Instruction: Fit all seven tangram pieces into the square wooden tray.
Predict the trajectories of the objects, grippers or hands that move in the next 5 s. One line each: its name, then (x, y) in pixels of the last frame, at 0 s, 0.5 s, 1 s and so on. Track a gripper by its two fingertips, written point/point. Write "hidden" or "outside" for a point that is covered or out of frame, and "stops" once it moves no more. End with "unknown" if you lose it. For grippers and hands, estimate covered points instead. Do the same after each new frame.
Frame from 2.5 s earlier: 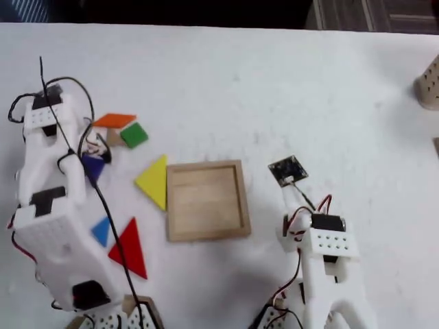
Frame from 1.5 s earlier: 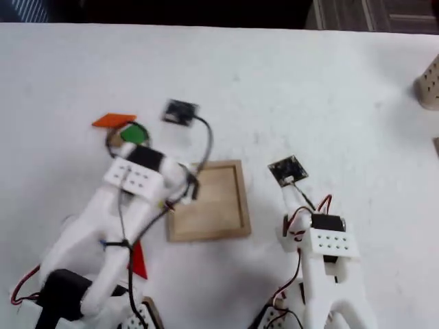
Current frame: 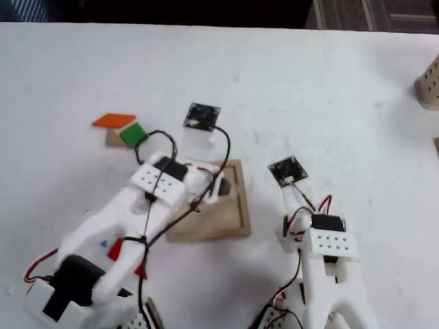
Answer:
purple triangle: hidden hidden (206, 190) hidden hidden hidden hidden hidden (228, 173) stops
left gripper: (193, 190)/(222, 188) (184, 191)/(201, 192) (185, 197)/(193, 200) (198, 204)/(205, 207) (207, 200)/(213, 204) (213, 192)/(220, 195) (197, 185)/(205, 187) (148, 178)/(160, 177) (98, 171)/(115, 167) (74, 177)/(95, 158) (86, 158)/(110, 142)

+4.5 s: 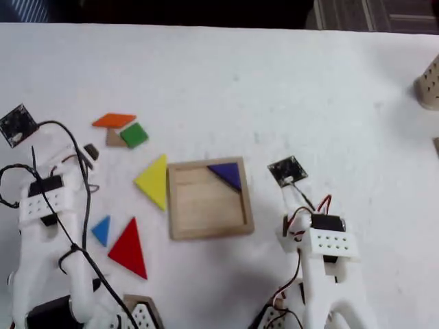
orange parallelogram: (114, 121) (114, 121) (114, 121) (114, 121) (112, 123) (111, 126) (109, 133) (100, 138) (97, 135) (93, 140) (90, 142)
small tan triangle: (115, 140) (115, 140) (115, 140) (115, 140) (115, 141) (115, 143) (114, 146) hidden (110, 149) stops
green square: (134, 135) (134, 135) (134, 135) (134, 135) (134, 135) (136, 139) (140, 145) stops
left gripper: (74, 177)/(95, 158) (86, 158)/(110, 142) (89, 141)/(110, 123) (100, 130)/(123, 116) (96, 127)/(115, 115) (96, 127)/(113, 116) (95, 128)/(112, 120) (95, 126)/(115, 121) (86, 126)/(108, 119) (84, 136)/(113, 129) (81, 140)/(110, 132)

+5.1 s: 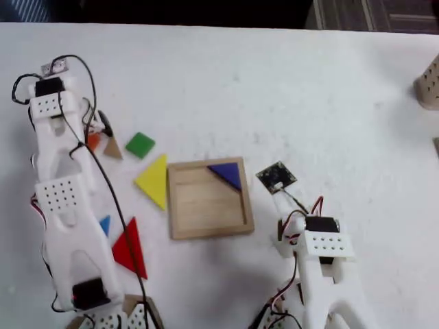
orange parallelogram: (90, 142) (89, 142) (88, 141) (89, 138) (128, 149) (178, 180) (194, 192) (201, 198) (208, 204) hidden hidden
left gripper: (80, 141)/(110, 133) (79, 141)/(105, 133) (78, 141)/(99, 134) (80, 138)/(100, 131) (120, 144)/(141, 143) (174, 170)/(195, 176) (190, 182)/(210, 191) (197, 188)/(215, 199) (203, 195)/(220, 208) (205, 199)/(221, 212) (207, 199)/(222, 212)

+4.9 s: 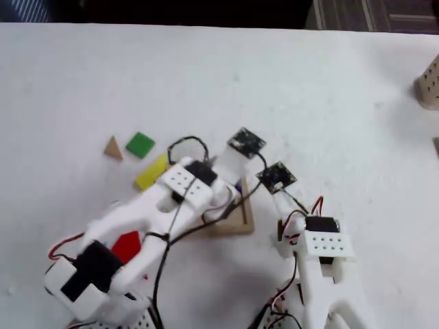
orange parallelogram: hidden (218, 201) hidden hidden (204, 178) hidden (200, 173) stops
left gripper: (208, 201)/(224, 214) (204, 194)/(217, 203) (214, 212)/(225, 221) (204, 200)/(215, 207) (199, 191)/(209, 195) (198, 188)/(208, 193) (177, 182)/(188, 186) (147, 169)/(161, 168) (121, 157)/(145, 146) (109, 153)/(136, 138) (105, 151)/(130, 139)

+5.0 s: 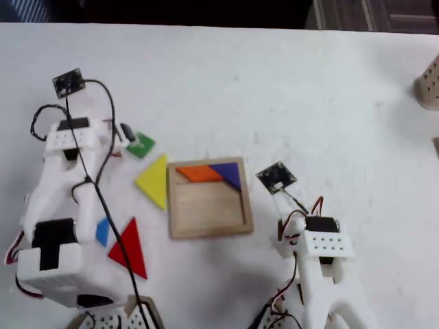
small tan triangle: (112, 149) (112, 149) (112, 149) (112, 149) (112, 149) (113, 151) (115, 152) (116, 153) (117, 155) (130, 160) (165, 175)
left gripper: (105, 151)/(130, 139) (95, 155)/(115, 145) (98, 154)/(119, 145) (101, 153)/(122, 145) (102, 153)/(123, 147) (104, 154)/(125, 149) (105, 154)/(126, 149) (106, 155)/(126, 149) (108, 156)/(126, 150) (121, 158)/(138, 155) (157, 171)/(174, 171)

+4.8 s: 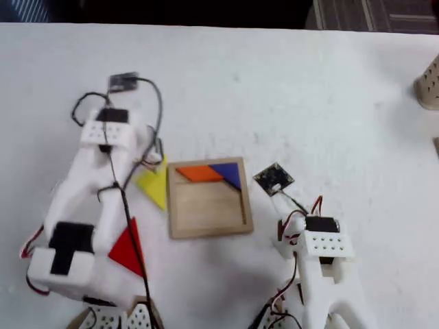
purple triangle: (228, 173) (228, 173) (228, 173) (228, 173) (228, 173) (229, 173) (229, 171) (229, 166) (228, 164) hidden hidden
small tan triangle: (150, 164) (187, 190) (201, 197) (204, 199) hidden hidden hidden hidden hidden hidden hidden
left gripper: (142, 162)/(158, 160) (180, 184)/(198, 186) (192, 188)/(210, 189) (192, 185)/(209, 188) (201, 210)/(213, 218) (199, 211)/(209, 218) (210, 210)/(220, 217) (221, 205)/(230, 212) (224, 201)/(233, 206) (222, 192)/(231, 198) (223, 191)/(232, 196)

